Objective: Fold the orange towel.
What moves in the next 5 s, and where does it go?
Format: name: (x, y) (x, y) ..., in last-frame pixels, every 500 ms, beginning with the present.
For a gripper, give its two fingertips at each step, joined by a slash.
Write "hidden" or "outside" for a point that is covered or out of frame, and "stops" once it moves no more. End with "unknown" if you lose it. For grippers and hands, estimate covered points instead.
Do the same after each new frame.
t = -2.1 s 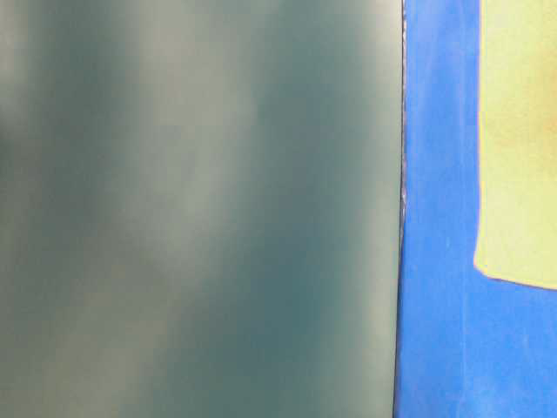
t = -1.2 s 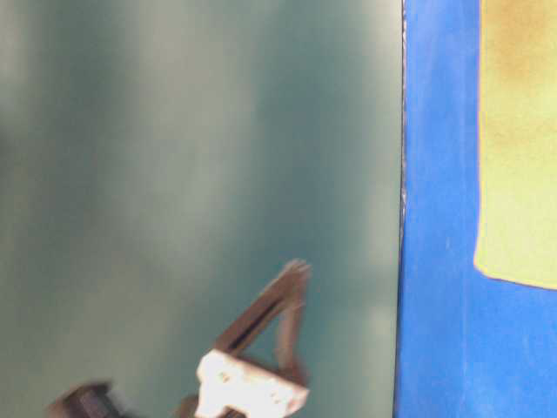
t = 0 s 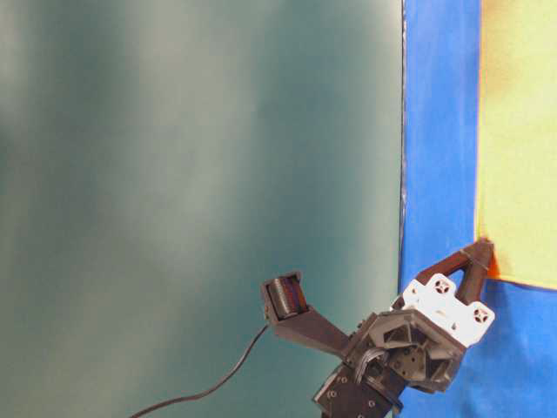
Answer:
orange towel: (519, 141) (511, 145) (499, 141) (518, 142) (550, 100) hidden hidden hidden hidden hidden hidden
robot's left gripper: (486, 247)/(490, 245) (455, 242)/(458, 240) (442, 241)/(444, 239) (492, 249)/(497, 250) outside outside outside outside (532, 255)/outside outside outside

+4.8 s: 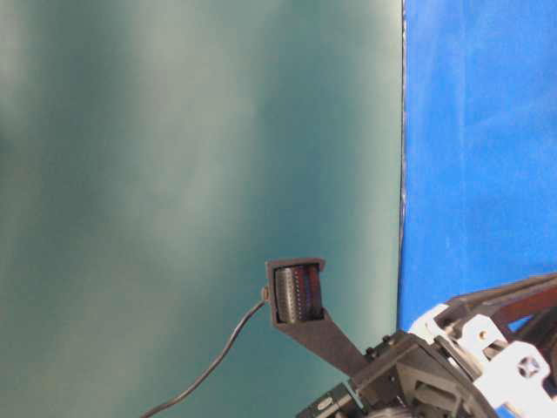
orange towel: hidden hidden (521, 173) (486, 144) (458, 104) (438, 72) (449, 65) (465, 16) (504, 27) (499, 93) (497, 127)
robot's left gripper: outside outside (447, 279)/(451, 280) (414, 278)/(417, 279) (407, 218)/(411, 220) (373, 57)/(378, 57) (358, 11)/(363, 10) outside outside outside outside
robot's right gripper: outside outside outside outside outside (311, 119)/(304, 110) (308, 117)/(301, 109) (296, 36)/(288, 29) (349, 99)/(340, 93) (377, 169)/(366, 163) (408, 177)/(395, 172)

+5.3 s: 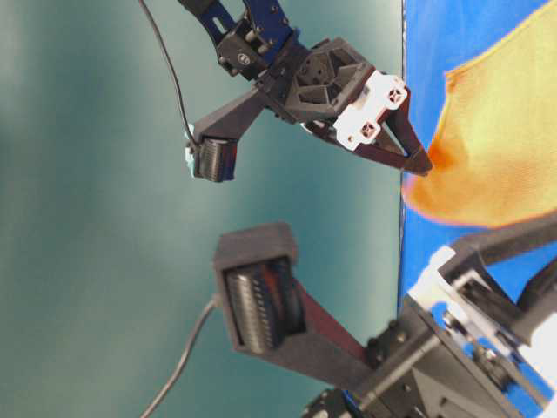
orange towel: (496, 135) (499, 135) (501, 136) (502, 136) (502, 136) (502, 136) (503, 136) (501, 136) (490, 135) (483, 132) (490, 126)
robot's left gripper: outside (480, 297)/(551, 346) (314, 375)/outside outside (288, 391)/outside (350, 247)/(367, 227) (425, 231)/(448, 203) (458, 213)/(461, 210) (449, 211)/(453, 208) (418, 212)/(421, 209) (416, 205)/(419, 203)
robot's right gripper: (424, 181)/(386, 164) (350, 148)/(321, 131) outside/(265, 12) outside outside (374, 42)/(361, 29) (452, 96)/(431, 74) (471, 87)/(463, 79) (461, 78)/(453, 70) (423, 80)/(416, 72) (419, 61)/(410, 56)

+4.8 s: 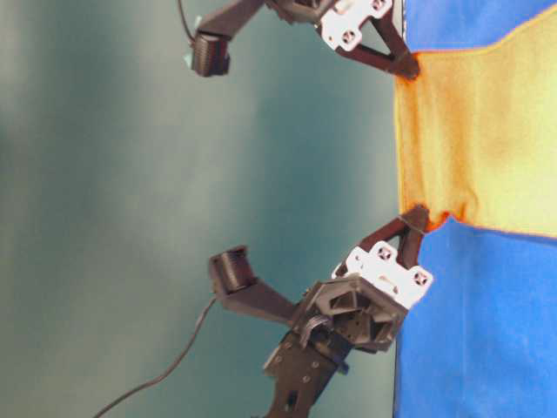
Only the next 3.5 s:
orange towel: (480, 130) (503, 120) (531, 119) stops
robot's left gripper: (415, 210)/(418, 208) (476, 214)/(482, 214) outside outside (477, 232)/(530, 247) (335, 365)/(359, 410) outside outside
robot's right gripper: (410, 77)/(402, 70) (471, 30)/(458, 30) outside outside outside/(454, 5) outside outside outside

